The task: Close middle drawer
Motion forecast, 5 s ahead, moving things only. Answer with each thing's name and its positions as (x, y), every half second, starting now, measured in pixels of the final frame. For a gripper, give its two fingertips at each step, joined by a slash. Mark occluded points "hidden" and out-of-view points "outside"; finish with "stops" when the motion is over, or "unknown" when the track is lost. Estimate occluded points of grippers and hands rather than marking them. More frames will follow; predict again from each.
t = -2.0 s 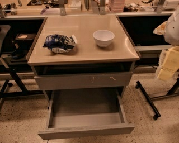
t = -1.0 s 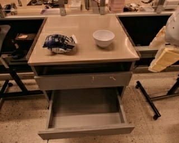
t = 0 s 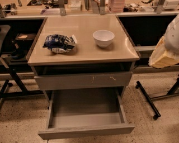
robot gripper: (150, 59)/(150, 64) (143, 85)/(144, 89) (134, 116)/(134, 120) (134, 120)/(134, 123) (129, 128)/(130, 132) (121, 136)/(122, 139) (116, 139)/(117, 141) (115, 139)/(116, 142) (112, 138)/(113, 140) (109, 136)/(110, 139) (108, 135)/(109, 138)

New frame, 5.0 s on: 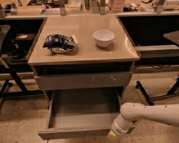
gray wooden drawer: (86, 113) (86, 113) (86, 113) (86, 111) (86, 106) stops
robot gripper: (108, 135)/(109, 138) (108, 135)/(109, 138) (108, 135)/(109, 138) (112, 128)/(107, 142) (114, 120)/(107, 142) (112, 125)/(108, 140) (109, 130)/(108, 138) (107, 128)/(107, 130) (106, 125)/(106, 127) stops

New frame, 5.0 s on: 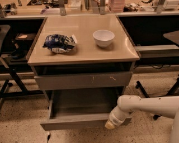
gray wooden drawer: (86, 106) (85, 102) (85, 99) (85, 99) (85, 99) (85, 99) (85, 99) (85, 99) (85, 99) (85, 97) (85, 92)
robot gripper: (106, 125)/(106, 127) (110, 115)/(104, 135) (111, 111)/(104, 138) (109, 116)/(104, 133) (105, 123)/(105, 125) (102, 115)/(103, 117) (100, 111)/(100, 113) (100, 111)/(101, 113) (100, 111)/(101, 113) (103, 104)/(99, 120) (106, 98)/(98, 124)

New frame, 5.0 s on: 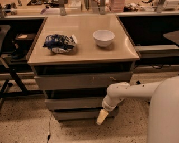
robot gripper: (106, 98)/(98, 124) (104, 102)/(99, 120) (102, 106)/(100, 114) (101, 108)/(101, 110) (102, 106)/(102, 108) (102, 104)/(102, 106) (102, 103)/(102, 104) (102, 102)/(102, 106) (103, 99)/(101, 109) (106, 95)/(98, 115) (106, 95)/(98, 115)

